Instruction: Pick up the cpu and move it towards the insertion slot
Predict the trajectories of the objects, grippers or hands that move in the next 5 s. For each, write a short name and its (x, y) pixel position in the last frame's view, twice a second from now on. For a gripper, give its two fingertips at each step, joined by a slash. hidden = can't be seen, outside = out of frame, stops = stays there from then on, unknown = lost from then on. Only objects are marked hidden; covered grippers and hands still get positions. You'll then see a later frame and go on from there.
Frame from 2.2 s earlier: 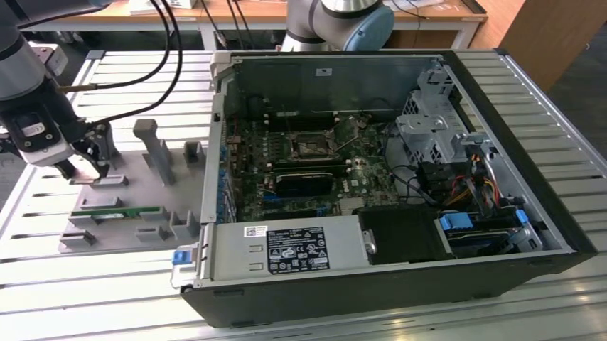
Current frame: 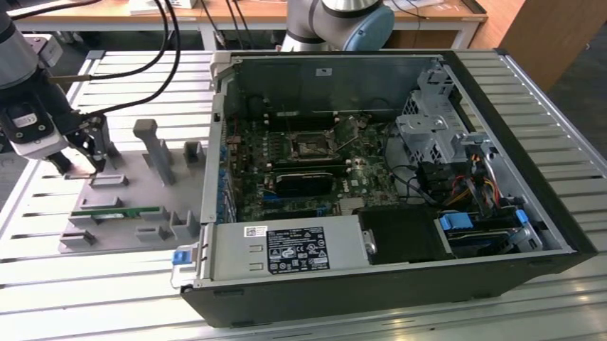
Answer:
square CPU chip: (80, 168) (79, 167) (78, 166) (76, 164) (75, 163) (74, 162) (73, 160) (72, 159) stops
black two-finger gripper: (64, 170)/(99, 169) (64, 170)/(98, 168) (62, 168)/(97, 166) (60, 166)/(96, 165) (59, 165)/(95, 163) (58, 164)/(94, 162) (57, 163)/(93, 161) (56, 162)/(93, 160) stops

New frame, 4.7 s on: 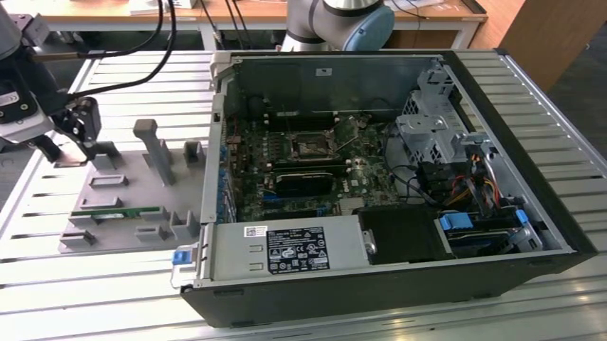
square CPU chip: (70, 156) (69, 155) (68, 154) (67, 152) (66, 151) (65, 150) (63, 148) (61, 145) (59, 143) (58, 141) (57, 139)
black two-finger gripper: (54, 159)/(90, 157) (53, 158)/(90, 156) (51, 157)/(88, 155) (50, 155)/(88, 153) (49, 154)/(87, 152) (48, 152)/(86, 150) (46, 150)/(84, 148) (44, 147)/(83, 145) (42, 145)/(81, 143) (40, 143)/(80, 141) (39, 141)/(78, 139)

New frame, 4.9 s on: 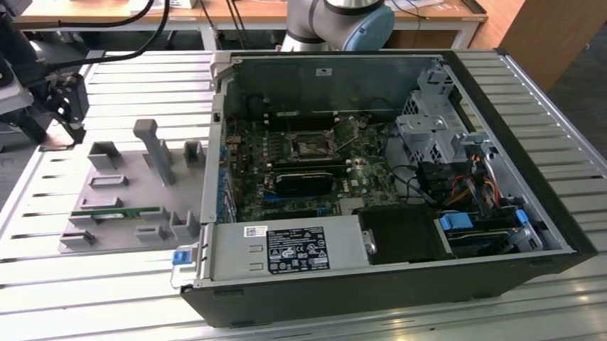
square CPU chip: (57, 139) (55, 137) (53, 135) (51, 133) (49, 129) (47, 126) (45, 123) (43, 120) (40, 117) (37, 113) (33, 109)
black two-finger gripper: (39, 141)/(79, 139) (37, 139)/(77, 137) (35, 137)/(76, 135) (32, 134)/(74, 133) (30, 131)/(72, 129) (28, 128)/(70, 126) (25, 125)/(68, 123) (22, 122)/(66, 121) (19, 119)/(64, 117) (16, 115)/(61, 113) (13, 110)/(58, 109)

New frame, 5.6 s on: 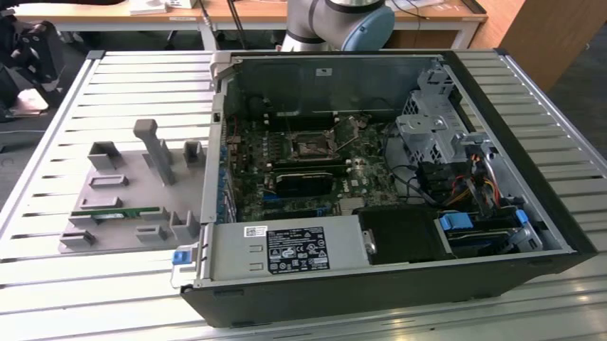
square CPU chip: (29, 103) (33, 102) (41, 102) (49, 101) (58, 101) (66, 100) (73, 98) (79, 96) (84, 95) (90, 94) (96, 94)
black two-finger gripper: (9, 105)/(54, 103) (12, 104)/(58, 102) (21, 103)/(66, 101) (29, 102)/(74, 101) (37, 102)/(82, 101) (45, 101)/(89, 100) (52, 99)/(96, 98) (58, 98)/(101, 97) (64, 97)/(107, 96) (70, 96)/(112, 95) (76, 96)/(118, 94)

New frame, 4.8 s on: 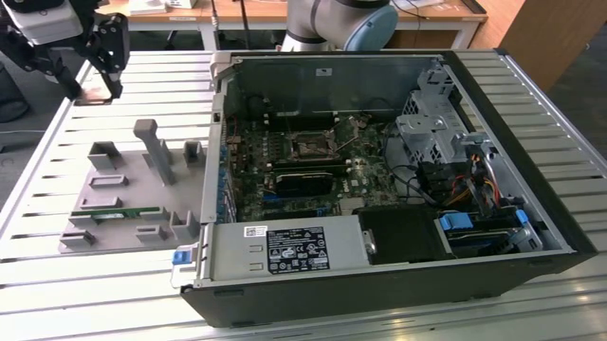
square CPU chip: (94, 94) (100, 93) (105, 93) (109, 93) (114, 93) (118, 93) (122, 93) (126, 93) (130, 92) (133, 92) (136, 92)
black two-finger gripper: (74, 96)/(116, 95) (80, 96)/(122, 94) (85, 96)/(127, 94) (90, 96)/(131, 94) (94, 96)/(135, 94) (99, 96)/(140, 94) (103, 96)/(144, 94) (107, 96)/(148, 94) (110, 96)/(152, 94) (114, 95)/(154, 94) (116, 95)/(157, 94)

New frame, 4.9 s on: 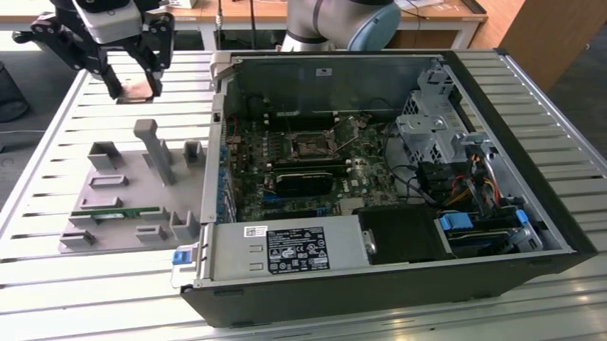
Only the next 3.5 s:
square CPU chip: (136, 92) (138, 92) (142, 92) (148, 91) (154, 91) (162, 91) (170, 90) (177, 90)
black two-finger gripper: (116, 95)/(156, 94) (119, 95)/(159, 93) (123, 95)/(164, 93) (129, 95)/(169, 93) (135, 95)/(175, 93) (143, 94)/(183, 93) (151, 94)/(191, 92) (158, 94)/(198, 92)

